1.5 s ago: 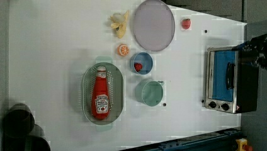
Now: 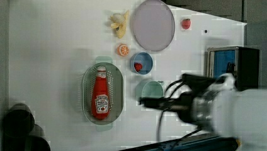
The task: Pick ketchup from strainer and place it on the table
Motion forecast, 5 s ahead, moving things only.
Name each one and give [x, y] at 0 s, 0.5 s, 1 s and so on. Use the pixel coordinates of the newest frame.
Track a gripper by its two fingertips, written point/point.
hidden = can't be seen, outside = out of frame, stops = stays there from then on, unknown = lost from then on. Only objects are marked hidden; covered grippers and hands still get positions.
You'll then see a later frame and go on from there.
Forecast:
red ketchup bottle: [101, 95] [101, 95] [101, 95] [101, 95] [101, 94] [104, 93] [107, 91] [131, 83] [179, 54] [196, 56] [197, 71]
black robot gripper: [139, 101]/[156, 103] [104, 108]/[119, 110] [96, 109]/[110, 110] [93, 108]/[108, 109] [91, 105]/[109, 105] [93, 102]/[111, 103] [95, 99]/[112, 101] [120, 91]/[137, 93] [171, 57]/[185, 62] [189, 56]/[201, 61] [191, 70]/[202, 75]

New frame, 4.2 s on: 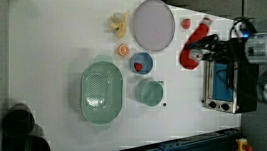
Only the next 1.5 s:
red ketchup bottle: [195, 45] [196, 60] [196, 75] [180, 76]
black robot gripper: [187, 46]/[200, 51] [189, 60]/[201, 65] [190, 73]/[201, 78] [175, 74]/[185, 78]

